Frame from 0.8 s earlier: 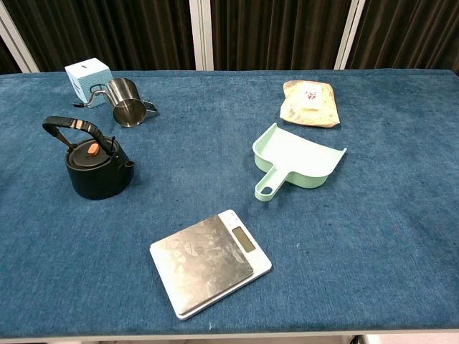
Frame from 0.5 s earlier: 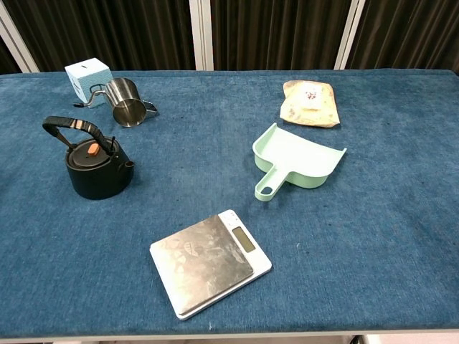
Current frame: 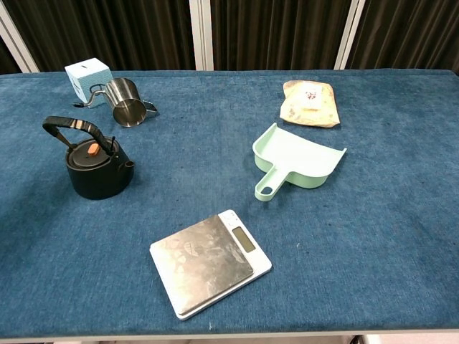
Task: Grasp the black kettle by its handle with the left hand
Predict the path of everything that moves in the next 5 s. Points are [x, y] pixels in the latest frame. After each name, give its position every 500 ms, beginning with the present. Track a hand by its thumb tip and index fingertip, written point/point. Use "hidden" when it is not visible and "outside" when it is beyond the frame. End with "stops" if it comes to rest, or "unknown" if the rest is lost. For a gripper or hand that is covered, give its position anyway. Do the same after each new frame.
black kettle: [94, 161] [94, 161] [94, 161] [94, 161] [94, 161] [96, 162] [97, 163] [89, 163] [68, 143] [57, 136] [47, 132]
left robot hand: outside [47, 148]/[88, 78] [65, 162]/[97, 109] [78, 174]/[97, 137] [78, 181]/[67, 152] [86, 193]/[63, 161] [110, 178]/[65, 157] [128, 131]/[62, 139] [111, 97]/[43, 112] [92, 100]/[33, 103] [77, 105]/[25, 99]

